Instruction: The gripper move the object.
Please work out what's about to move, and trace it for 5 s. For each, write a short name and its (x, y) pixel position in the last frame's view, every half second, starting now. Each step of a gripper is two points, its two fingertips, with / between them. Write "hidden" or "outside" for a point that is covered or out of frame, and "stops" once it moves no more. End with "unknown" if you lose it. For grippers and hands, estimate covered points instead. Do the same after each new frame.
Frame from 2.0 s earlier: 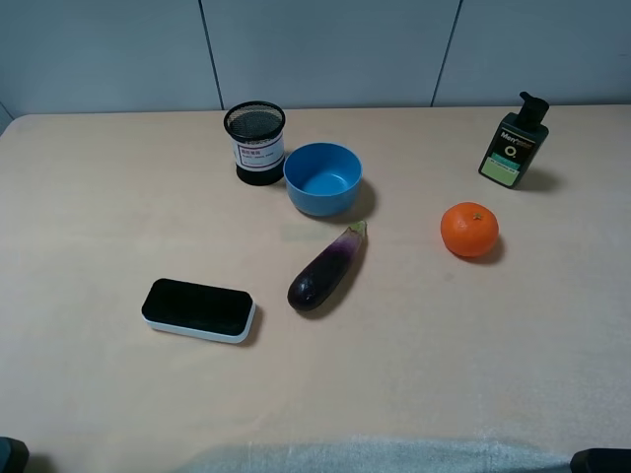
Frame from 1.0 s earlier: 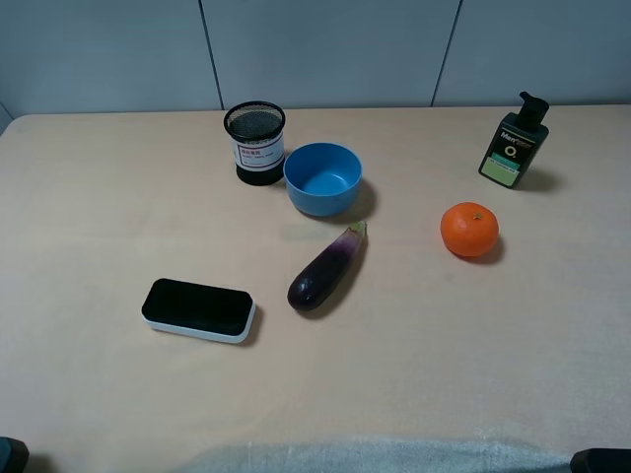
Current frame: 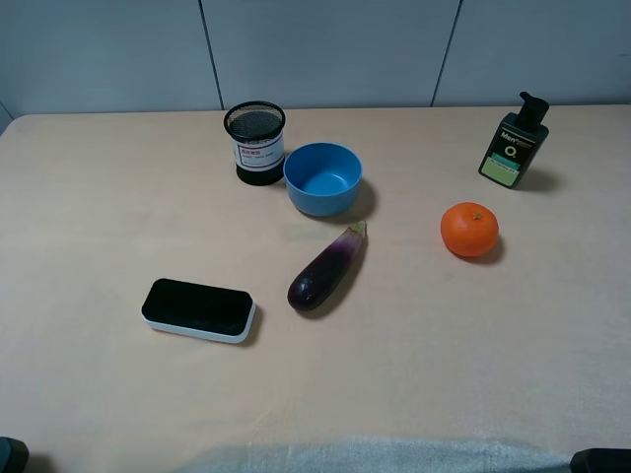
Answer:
black robot gripper: outside outside outside outside (0, 178)/(15, 183) (3, 155)/(66, 161) (79, 162)/(140, 168) (158, 185)/(218, 198) (237, 212)/(296, 232) (299, 236)/(357, 261) (301, 255)/(358, 281)

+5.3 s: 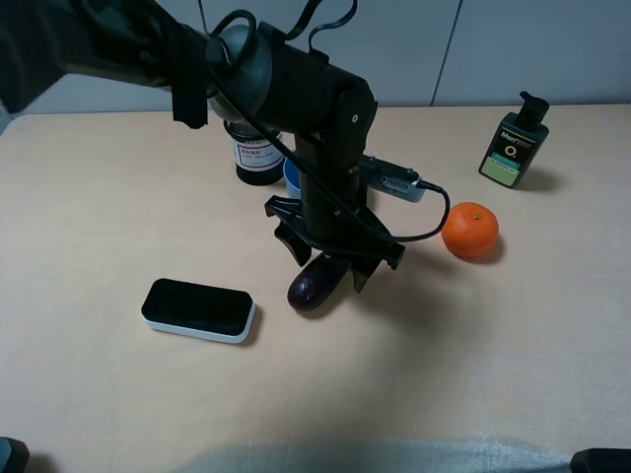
purple eggplant: (326, 269) (326, 269) (326, 269) (326, 270) (326, 271) (313, 249) (299, 206) (267, 176) (233, 149) (195, 123) (120, 146)
black robot gripper: (302, 265)/(358, 292) (300, 276)/(354, 303) (301, 278)/(350, 302) (304, 281)/(341, 300) (305, 283)/(337, 300) (290, 263)/(324, 280) (275, 222)/(313, 241) (242, 191)/(283, 210) (207, 164)/(250, 181) (169, 137)/(214, 154) (93, 160)/(143, 176)

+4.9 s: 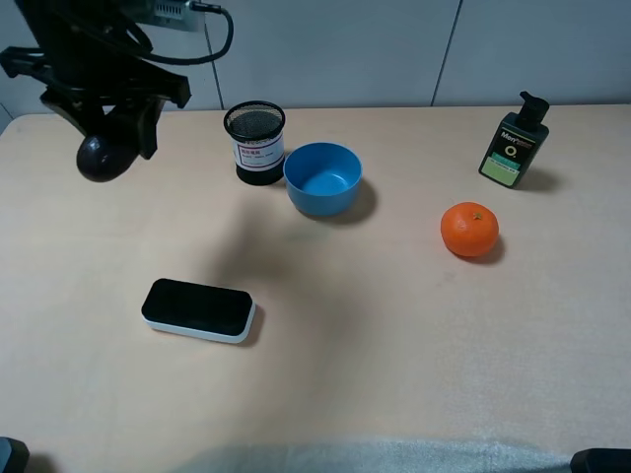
purple eggplant: (126, 128) (106, 195) (111, 228) (102, 238) (94, 246) (102, 258) (102, 259) (101, 271) (101, 281) stops
black robot gripper: (99, 142)/(148, 159) (82, 210)/(131, 224) (91, 244)/(134, 257) (83, 254)/(125, 266) (75, 261)/(117, 272) (84, 274)/(123, 285) (84, 273)/(125, 284) (77, 276)/(127, 287) (71, 279)/(130, 290) (65, 278)/(131, 290) (40, 256)/(112, 267)

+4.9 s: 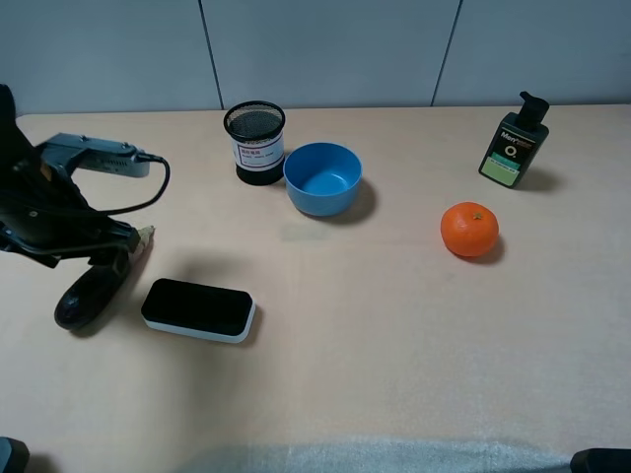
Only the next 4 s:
black robot gripper: (52, 267)/(120, 278) (5, 223)/(86, 233) outside outside outside outside outside outside outside

